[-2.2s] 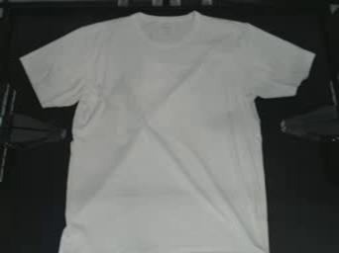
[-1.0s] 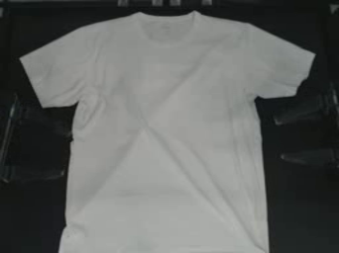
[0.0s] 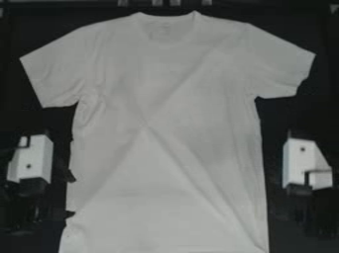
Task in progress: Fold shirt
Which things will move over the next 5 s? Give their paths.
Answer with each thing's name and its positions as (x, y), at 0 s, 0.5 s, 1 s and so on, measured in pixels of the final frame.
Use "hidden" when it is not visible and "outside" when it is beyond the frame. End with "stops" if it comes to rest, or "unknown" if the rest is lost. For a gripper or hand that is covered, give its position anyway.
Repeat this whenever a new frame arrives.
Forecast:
white t-shirt: (167, 132) (167, 132) (167, 132) (167, 132) (167, 132) (167, 132) (167, 132) (168, 133) (168, 135) (168, 137) (168, 141)
robot's left gripper: (65, 194) (68, 220) (71, 239) (74, 245) (76, 251) (80, 251) outside outside outside outside outside
robot's right gripper: (277, 192) (271, 232) (259, 246) (255, 249) (253, 251) (253, 251) (252, 251) outside outside outside outside

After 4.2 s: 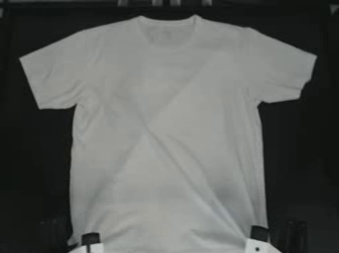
white t-shirt: (168, 135) (168, 139) (167, 142) (166, 139) (166, 116) (166, 103) (166, 99) (167, 94) (168, 90) stops
robot's left gripper: outside outside outside (40, 221) (44, 141) (41, 96) (48, 76) (55, 50) (65, 37) (78, 41) (82, 43)
robot's right gripper: outside outside outside (277, 213) (278, 144) (274, 107) (277, 70) (274, 43) (266, 31) (264, 28) (257, 36)

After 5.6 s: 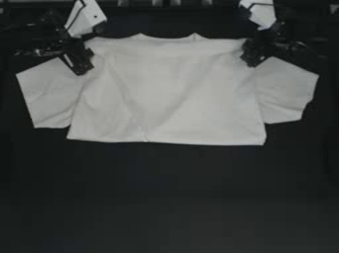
robot's left gripper: (87, 45) (71, 35) (48, 68) (37, 84) (38, 91) (45, 92) (52, 97) (52, 97) (56, 95) (59, 89) (58, 87)
robot's right gripper: (250, 42) (258, 35) (281, 60) (290, 77) (295, 79) (294, 83) (294, 84) (290, 82) (293, 87) (296, 93) (293, 96)

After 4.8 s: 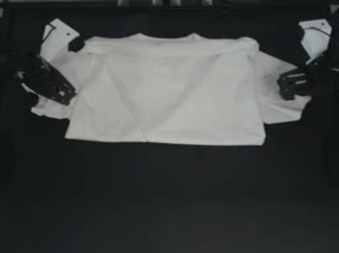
white t-shirt: (168, 91) (169, 90) (171, 90) (172, 90) (172, 89) (173, 89) (175, 88) (176, 88) stops
robot's left gripper: (59, 87) (58, 88) (70, 79) (99, 72) (119, 76) (142, 81) (156, 83) (161, 82) (156, 73) (138, 82) (126, 110)
robot's right gripper: (294, 95) (291, 96) (275, 79) (247, 65) (216, 61) (203, 66) (201, 67) (196, 68) (198, 65) (201, 72) (221, 100)

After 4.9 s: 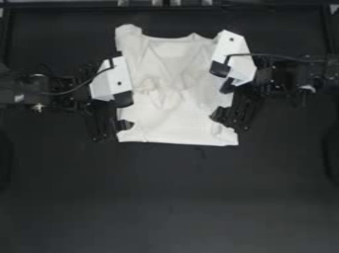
white t-shirt: (177, 88) (177, 88) (177, 88) (177, 88) (177, 88) (178, 88) (178, 88) (177, 92) (178, 102) (176, 116) (173, 131)
robot's left gripper: (127, 106) (127, 123) (134, 129) (135, 131) (135, 131) (134, 129) (132, 128) (131, 133) (127, 146) (120, 164) (111, 178)
robot's right gripper: (219, 95) (222, 117) (222, 126) (223, 131) (222, 134) (221, 132) (224, 132) (226, 137) (227, 148) (229, 161) (236, 174)

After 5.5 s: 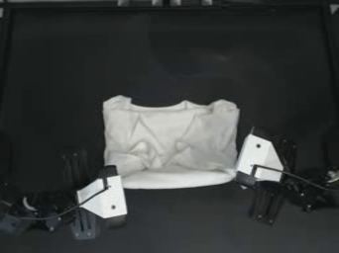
white t-shirt: (170, 145) (171, 140) (171, 135) (172, 131) (172, 129) (173, 127) stops
robot's left gripper: (109, 183) (110, 149) (111, 128) (116, 114) (117, 112) (120, 111) (120, 109) (118, 102) (119, 91) (137, 101) (143, 104)
robot's right gripper: (239, 176) (236, 144) (239, 121) (236, 107) (233, 104) (232, 104) (232, 102) (231, 97) (230, 89) (237, 104) (241, 119)

